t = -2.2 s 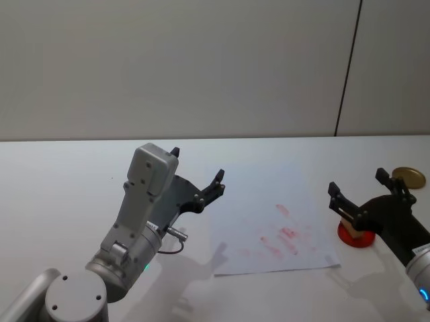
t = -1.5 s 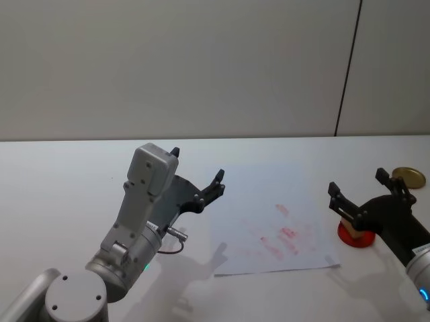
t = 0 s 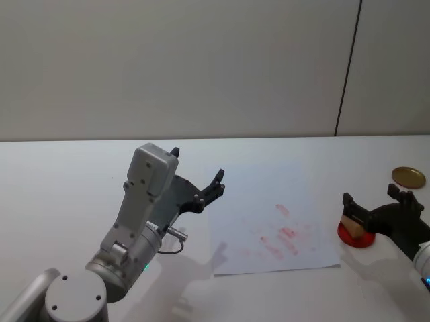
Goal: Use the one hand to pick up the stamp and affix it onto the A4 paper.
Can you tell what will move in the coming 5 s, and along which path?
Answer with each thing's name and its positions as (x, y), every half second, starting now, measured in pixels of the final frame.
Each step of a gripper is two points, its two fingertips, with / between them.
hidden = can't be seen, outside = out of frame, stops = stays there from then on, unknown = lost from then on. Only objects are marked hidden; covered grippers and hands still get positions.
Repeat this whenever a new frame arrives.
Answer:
wooden stamp: (353, 223) (353, 223) (353, 223) (353, 223) (352, 222) (353, 223) (352, 209) (341, 183) (318, 178) (298, 192) (292, 199)
round red ink pad: (356, 233) (356, 233) (356, 233) (355, 232) (355, 231) (355, 230) (353, 227) (349, 224) stops
robot's right gripper: (343, 197)/(385, 187) (337, 204)/(377, 195) (337, 210)/(372, 202) (342, 214)/(358, 210) (342, 215)/(351, 214) (344, 217)/(353, 216) (344, 208)/(353, 206) (335, 171)/(345, 169) (308, 174)/(317, 171) (289, 189)/(297, 186) (286, 195)/(293, 192)

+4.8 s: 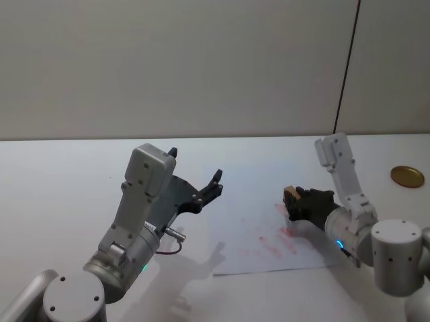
wooden stamp: (292, 199) (292, 199) (293, 199) (292, 196) (291, 195) (292, 185) (302, 150) (329, 158) (349, 195) (351, 211) (352, 213)
robot's right gripper: (286, 194)/(294, 191) (286, 197)/(294, 194) (287, 198)/(295, 196) (285, 196)/(293, 193) (284, 197)/(291, 194) (282, 185)/(290, 182) (292, 142)/(300, 139) (324, 154)/(333, 151) (347, 191)/(355, 189) (340, 210)/(353, 207) (331, 201)/(361, 192)

